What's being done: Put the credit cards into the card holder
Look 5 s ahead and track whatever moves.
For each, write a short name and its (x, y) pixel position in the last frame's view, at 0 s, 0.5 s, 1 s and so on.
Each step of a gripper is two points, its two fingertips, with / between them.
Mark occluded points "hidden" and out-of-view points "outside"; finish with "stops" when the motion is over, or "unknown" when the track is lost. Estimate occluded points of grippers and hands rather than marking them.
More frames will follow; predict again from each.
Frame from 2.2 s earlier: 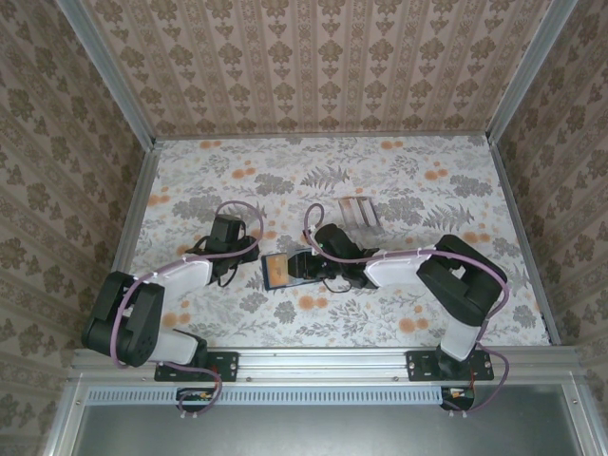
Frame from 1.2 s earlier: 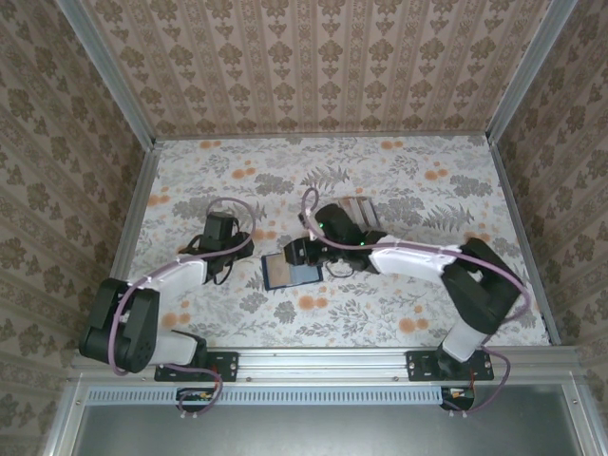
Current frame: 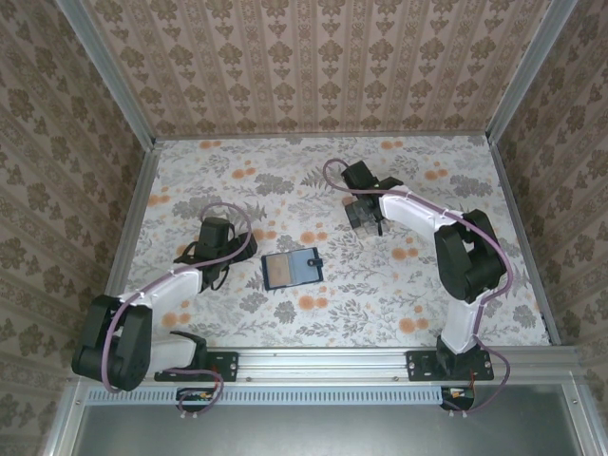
orange credit card: hidden hidden hidden hidden (302, 261) (302, 265) (301, 265) (295, 260) (289, 265) (287, 268) (284, 270)
clear plastic card stand: (366, 218) (371, 218) (374, 216) (376, 214) stops
robot's left gripper: (228, 247)/(249, 241) (228, 249)/(249, 242) (229, 252)/(250, 246) (231, 251)/(251, 245) (241, 240)/(260, 237) (253, 247)/(265, 245) stops
robot's right gripper: (362, 216)/(392, 204) (368, 210)/(394, 199) (375, 207)/(376, 206) (370, 203)/(371, 203) (326, 245)/(327, 245) (311, 264)/(312, 265) (310, 263)/(310, 264) (305, 261)/(306, 261) (297, 265)/(299, 266) (294, 270)/(298, 272) (298, 272)/(299, 272)

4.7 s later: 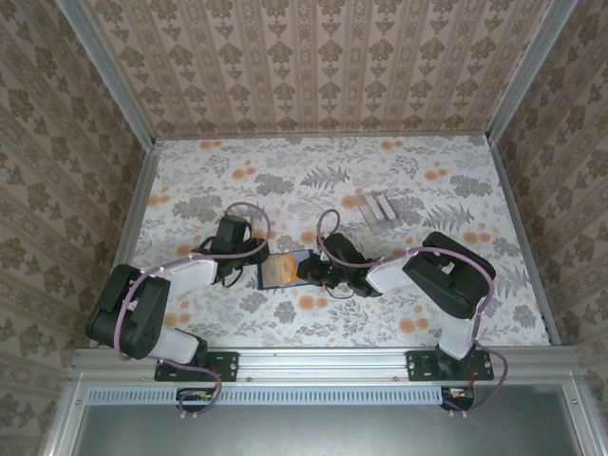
orange credit card: (287, 269) (283, 270) (278, 271) (275, 271) (274, 273) (274, 275) (275, 276) (279, 275) stops
robot's left gripper: (256, 249)/(264, 248) (256, 250)/(265, 249) (252, 248)/(262, 246) (254, 280)/(262, 278) (262, 277)/(269, 275) (259, 273)/(268, 270) (251, 281)/(264, 277) (251, 285)/(267, 278) (253, 283)/(266, 278) (257, 282)/(269, 276) (267, 265)/(277, 260)
robot's right gripper: (296, 272)/(297, 273) (296, 271)/(297, 271) (287, 274)/(288, 275) (283, 275)/(284, 276) (281, 276)/(282, 277) (282, 275)/(291, 277) (297, 265)/(311, 263) (302, 268)/(315, 262) (317, 263)/(319, 263) (323, 261)/(324, 261) (302, 263)/(302, 263)

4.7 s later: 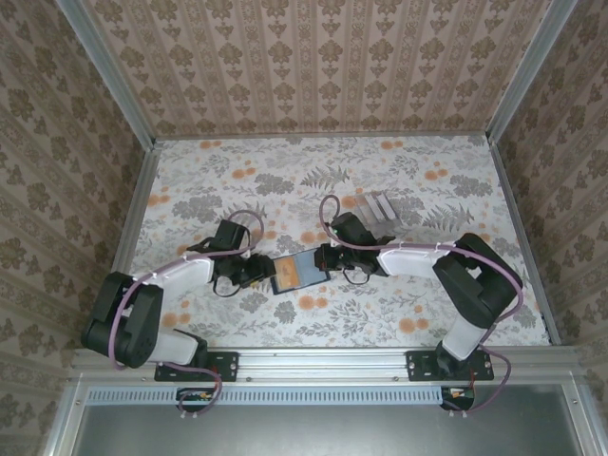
dark blue card holder: (299, 271) (292, 273) (285, 275) (280, 273) (286, 271) (293, 270) stops
orange credit card: (286, 274) (279, 276) (272, 278) (268, 274) hidden hidden hidden hidden hidden hidden hidden
robot's left gripper: (261, 278)/(273, 273) (259, 267)/(272, 261) (250, 282)/(265, 273) (255, 270)/(267, 263) (272, 263)/(283, 257) (286, 260)/(296, 255) (290, 262)/(304, 256) (291, 262)/(295, 260) stops
robot's right gripper: (315, 260)/(316, 260) (299, 262)/(299, 262) (299, 264)/(300, 264) (292, 268)/(293, 268) (286, 264)/(286, 264) (306, 263)/(307, 264) (313, 258)/(313, 259) (305, 260)/(305, 260) (302, 266)/(303, 267) stops

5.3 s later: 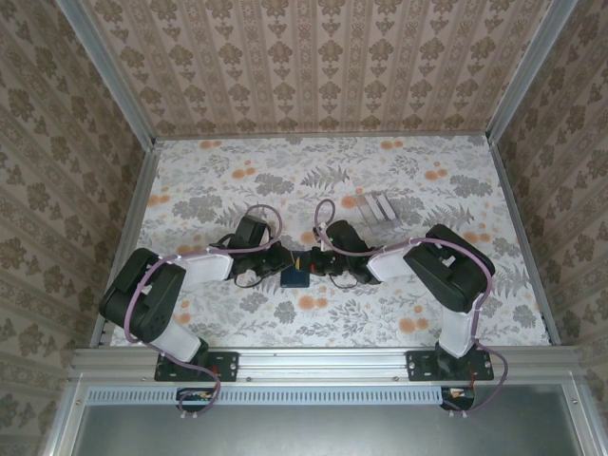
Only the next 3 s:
robot's left gripper: (289, 263)/(291, 262) (288, 263)/(290, 261) (267, 254)/(275, 250) (219, 220)/(255, 218) (213, 223)/(249, 235) (189, 221)/(225, 226) (189, 219)/(223, 222)
robot's right gripper: (298, 266)/(298, 266) (300, 264)/(301, 264) (299, 257)/(307, 258) (350, 206)/(383, 203) (402, 242)/(440, 235) (417, 235)/(453, 234) (408, 217)/(442, 216)

